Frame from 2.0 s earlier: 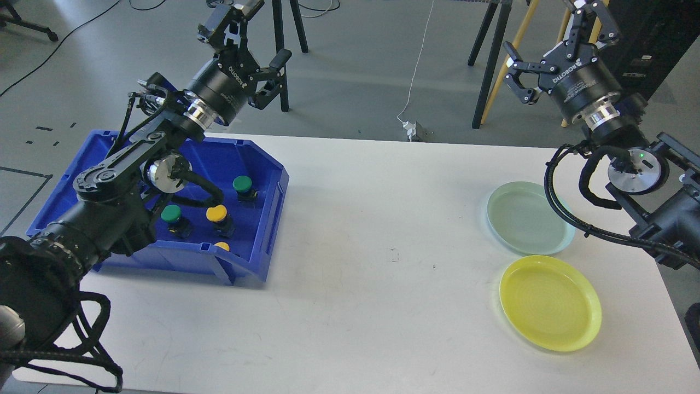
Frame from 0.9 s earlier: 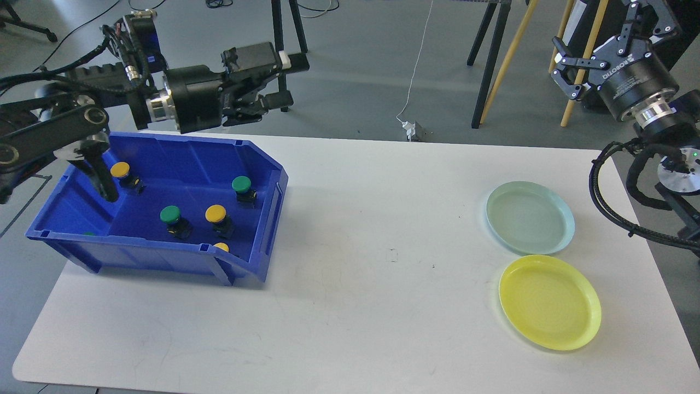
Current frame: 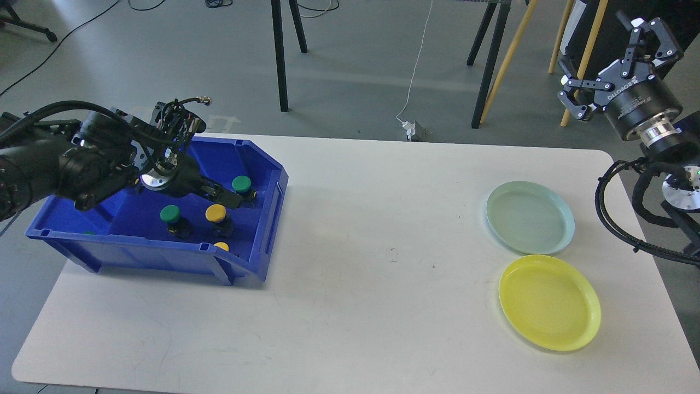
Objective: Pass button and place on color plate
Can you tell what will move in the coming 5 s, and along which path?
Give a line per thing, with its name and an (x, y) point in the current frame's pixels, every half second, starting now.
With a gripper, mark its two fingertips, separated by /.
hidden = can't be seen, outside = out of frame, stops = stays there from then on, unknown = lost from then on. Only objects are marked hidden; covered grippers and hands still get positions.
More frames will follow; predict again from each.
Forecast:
yellow push button: (220, 220) (220, 220) (220, 220) (220, 218) (225, 163) (398, 82) (441, 90) (440, 90) (437, 88) (436, 86) (443, 84)
robot's left gripper: (233, 202)/(198, 186) (232, 216)/(198, 201) (226, 221)/(204, 211) (219, 213)/(211, 210) (222, 147)/(213, 145) (395, 75)/(388, 82) (426, 82)/(421, 91) (426, 82)/(421, 91) (423, 82)/(418, 91) (423, 81)/(418, 91) (423, 64)/(408, 99)
robot's right gripper: (618, 13)/(564, 57) (617, 16)/(563, 60) (617, 22)/(564, 65) (617, 27)/(564, 70) (619, 26)/(566, 68) (614, 42)/(573, 96) (510, 87)/(482, 140) (491, 67)/(460, 118) (465, 62)/(441, 103) (446, 82)/(446, 82) (451, 77)/(450, 78)

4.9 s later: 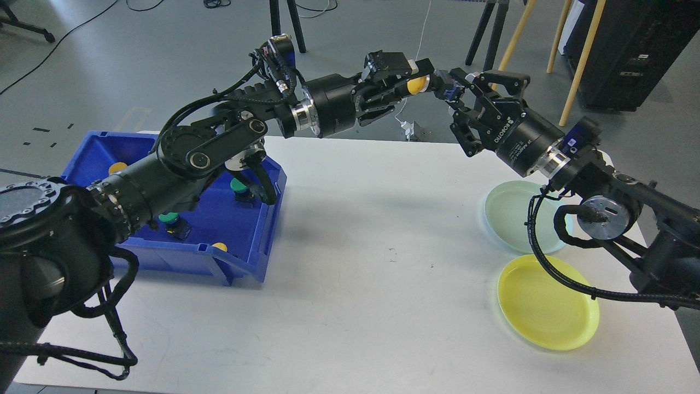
yellow push button: (436, 84) (516, 146) (590, 277) (560, 275) stops
green push button: (175, 221) (175, 221) (175, 221) (175, 221) (175, 221) (175, 221) (175, 221) (176, 221) (201, 168) (340, 82) (424, 70)
robot's left gripper: (424, 66)/(409, 100) (420, 63)/(406, 98) (414, 60)/(399, 95) (289, 25)/(274, 58) (204, 136)/(169, 124) (198, 199)/(165, 183) (187, 216)/(152, 202) (178, 221)/(163, 215) (192, 191)/(186, 189) (340, 58)/(336, 62) (423, 69)/(419, 75)
robot's right gripper: (448, 79)/(448, 80) (544, 150)/(544, 151) (600, 287)/(594, 303) (579, 264)/(559, 308) (634, 105)/(587, 153) (622, 119)/(578, 166) (619, 123)/(574, 169) (618, 130)/(574, 176) (619, 133)/(575, 178) (607, 117)/(572, 166) (528, 85)/(503, 134)

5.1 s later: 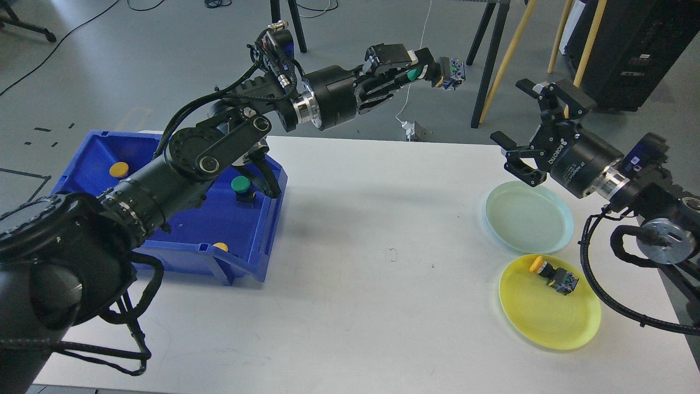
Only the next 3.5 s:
green push button: (437, 72) (434, 71) (429, 69) (424, 67) (469, 106) (530, 159) (543, 208) (550, 208)
robot's left gripper: (423, 68)/(419, 74) (417, 66)/(414, 73) (416, 65)/(413, 72) (412, 63)/(408, 71) (410, 48)/(396, 82) (406, 45)/(394, 82) (407, 45)/(395, 84) (298, 23)/(300, 66)
robot's right gripper: (515, 79)/(490, 128) (474, 50)/(449, 99) (439, 39)/(423, 72) (430, 53)/(427, 59) (443, 53)/(443, 53) (533, 156)/(533, 157) (566, 195)/(534, 225) (530, 107)/(500, 149)

